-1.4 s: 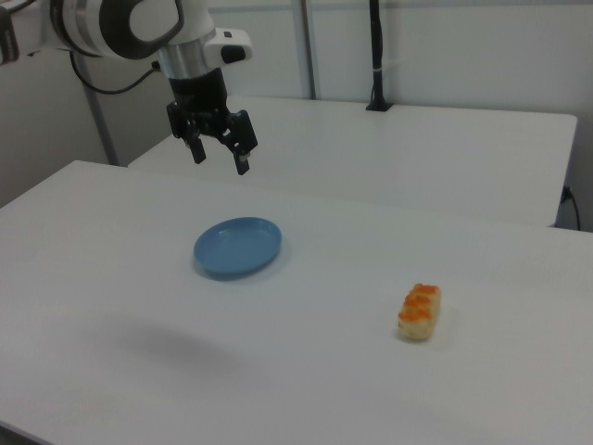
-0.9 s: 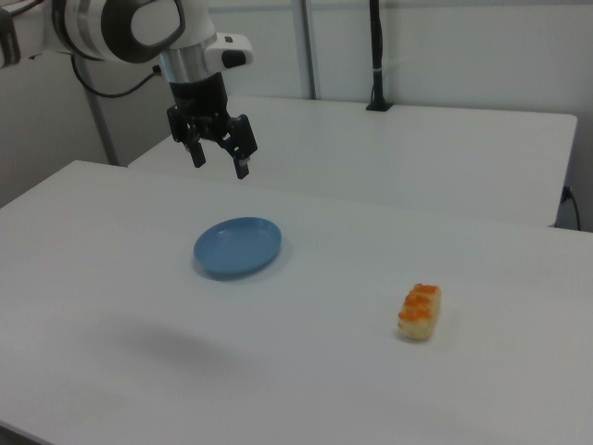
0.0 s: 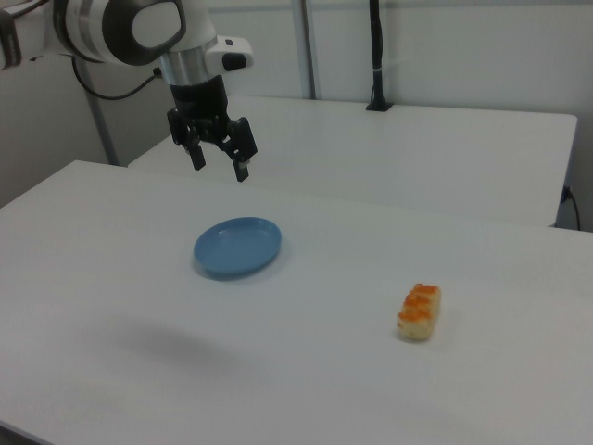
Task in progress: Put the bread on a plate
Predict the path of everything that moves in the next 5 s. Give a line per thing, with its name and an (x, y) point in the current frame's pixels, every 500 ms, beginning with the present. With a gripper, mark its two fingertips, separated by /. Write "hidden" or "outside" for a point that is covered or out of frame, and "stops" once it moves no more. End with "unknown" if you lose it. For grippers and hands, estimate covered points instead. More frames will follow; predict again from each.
orange-topped bread: (420, 311) (420, 311) (420, 311) (420, 311) (420, 311) (420, 310) (420, 307) (351, 269) (267, 223) (242, 217) (239, 225)
gripper: (242, 179)/(202, 169) (250, 185)/(209, 175) (342, 234)/(294, 227) (391, 281)/(346, 271) (422, 307)/(380, 295) (438, 324)/(395, 311) (426, 323)/(410, 317) (366, 245)/(352, 239) (260, 219)/(249, 213) (235, 222)/(226, 217) (237, 242)/(229, 239)

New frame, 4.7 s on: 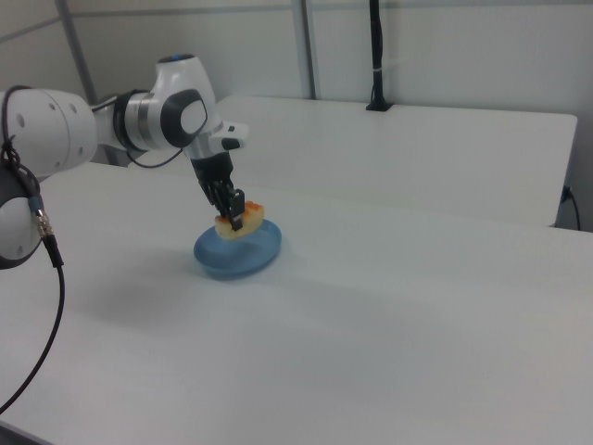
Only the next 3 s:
orange-topped bread: (239, 221) (239, 229) (239, 238) (239, 244) stops
gripper: (237, 229)/(228, 225) (237, 245)/(228, 242) (244, 244)/(220, 234) (243, 196)/(220, 184) (213, 149)/(184, 138) (236, 167)/(203, 155) (250, 169)/(206, 165)

